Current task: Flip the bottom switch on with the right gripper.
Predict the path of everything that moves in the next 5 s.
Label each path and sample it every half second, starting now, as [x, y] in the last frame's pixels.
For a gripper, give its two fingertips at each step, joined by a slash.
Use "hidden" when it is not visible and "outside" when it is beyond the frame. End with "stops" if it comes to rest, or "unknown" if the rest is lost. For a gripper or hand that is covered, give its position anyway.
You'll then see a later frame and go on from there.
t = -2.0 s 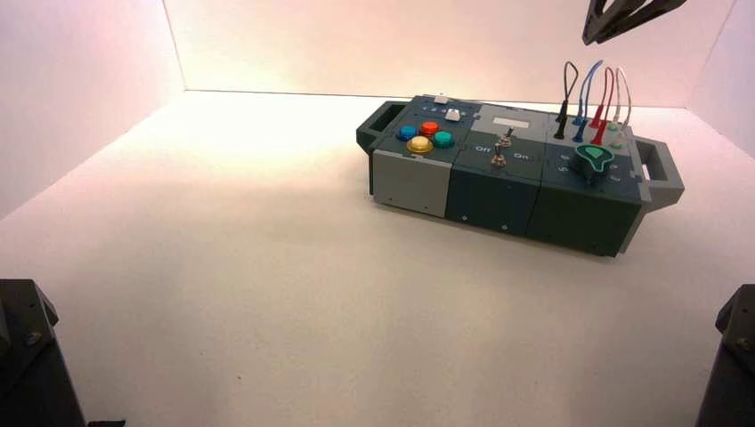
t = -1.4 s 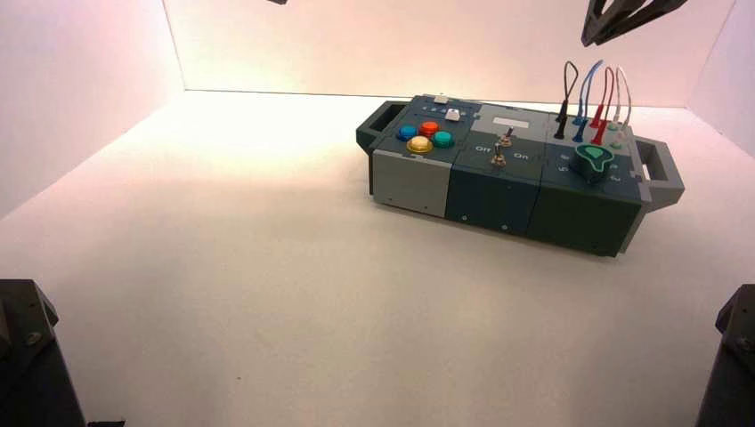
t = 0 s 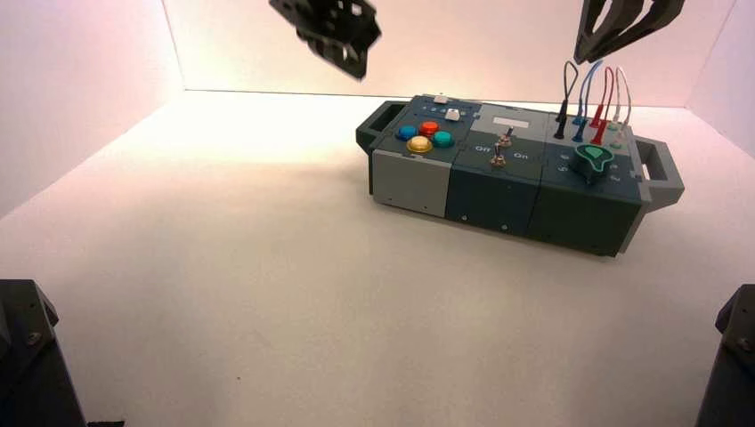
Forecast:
left gripper: [357, 79]/[362, 78] [369, 94]/[373, 93] [380, 109]/[385, 107] [388, 114]/[393, 113] stops
right gripper: [576, 63]/[579, 64] [575, 67]/[579, 68] [574, 71]/[578, 72] [573, 70]/[577, 71] [551, 73]/[554, 74] [532, 93]/[536, 94] [516, 108]/[519, 109] [505, 123]/[508, 124] [498, 132]/[502, 133] [493, 136]/[496, 137] [489, 141]/[493, 142]

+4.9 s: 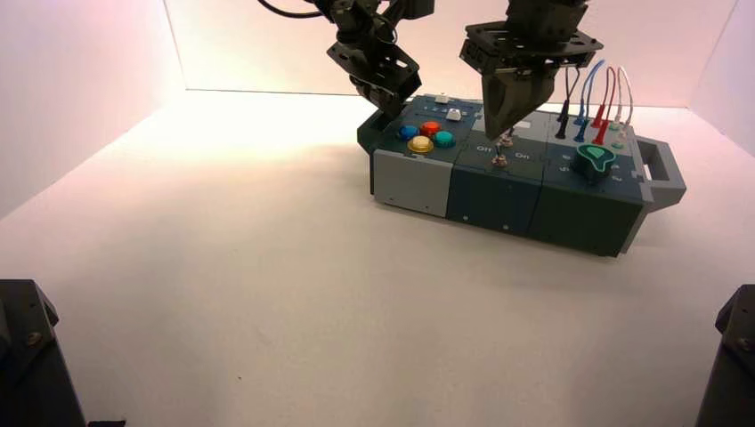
right gripper: [488, 139]/[492, 140] [492, 147]/[496, 148] [496, 152]/[499, 153] [489, 146]/[493, 147] [487, 147]/[491, 149] [501, 149]/[505, 150] [486, 142]/[490, 143] [495, 149]/[498, 150] [503, 156]/[507, 157] [512, 163]/[516, 164] [498, 137]/[502, 138]

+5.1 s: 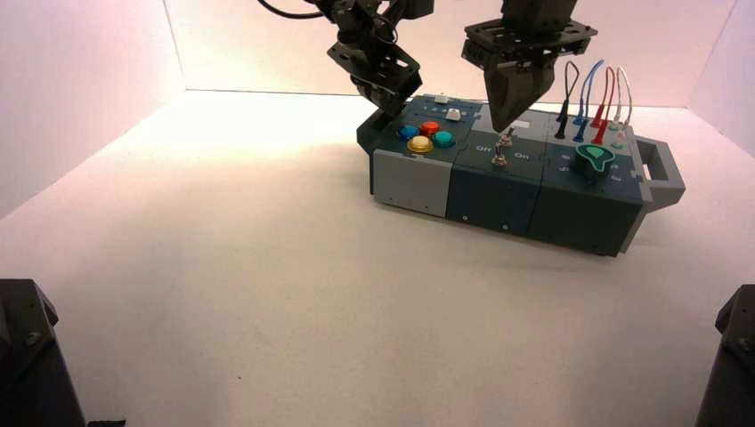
right gripper: [495, 132]/[499, 133] [490, 145]/[493, 146] [483, 146]/[486, 147] [493, 155]/[496, 156] [473, 144]/[477, 145] [463, 128]/[467, 129] [472, 142]/[476, 143] [483, 149]/[487, 150] [506, 140]/[509, 142] [507, 125]/[510, 127] [498, 122]/[501, 124]

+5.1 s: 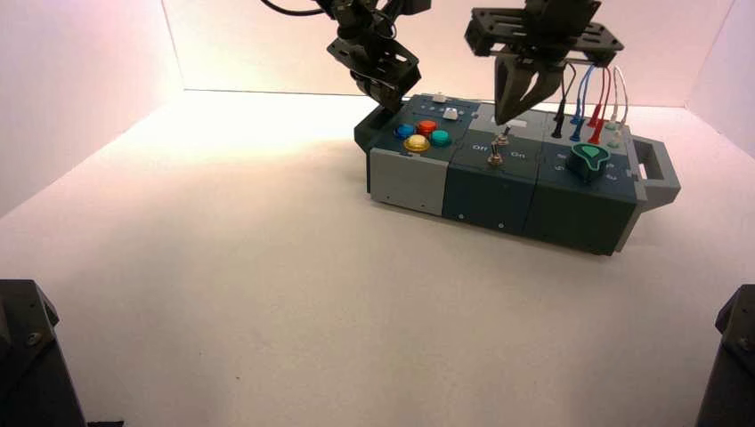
right gripper: [497, 124]/[500, 125] [485, 139]/[488, 140] [480, 145]/[484, 146] [490, 158]/[493, 159] [481, 146]/[485, 147] [490, 158]/[493, 159] [496, 152]/[499, 153] [488, 144]/[492, 146] [482, 143]/[485, 144] [485, 147]/[488, 148] [494, 155]/[498, 156]

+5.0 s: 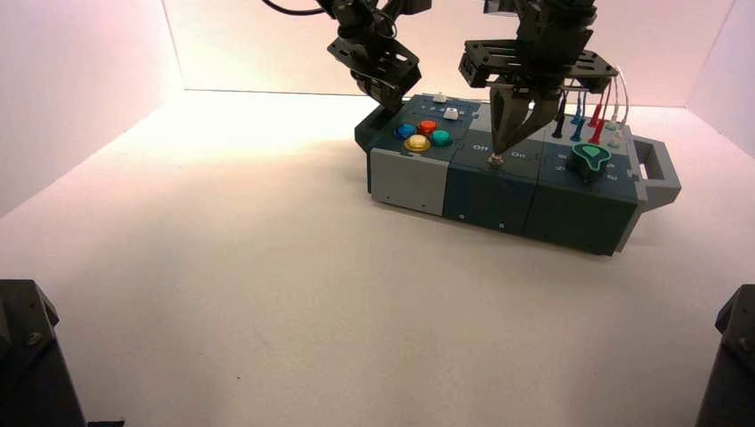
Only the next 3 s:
left gripper: [392, 112]/[396, 111] [392, 112]/[396, 111] [385, 94]/[389, 93] [387, 65]/[392, 64] outside outside outside
right gripper: [494, 155]/[498, 156] [493, 129]/[497, 130] [486, 103]/[490, 104] [483, 88]/[486, 90] [492, 70]/[496, 71] [501, 51]/[505, 52] [511, 32]/[514, 33]

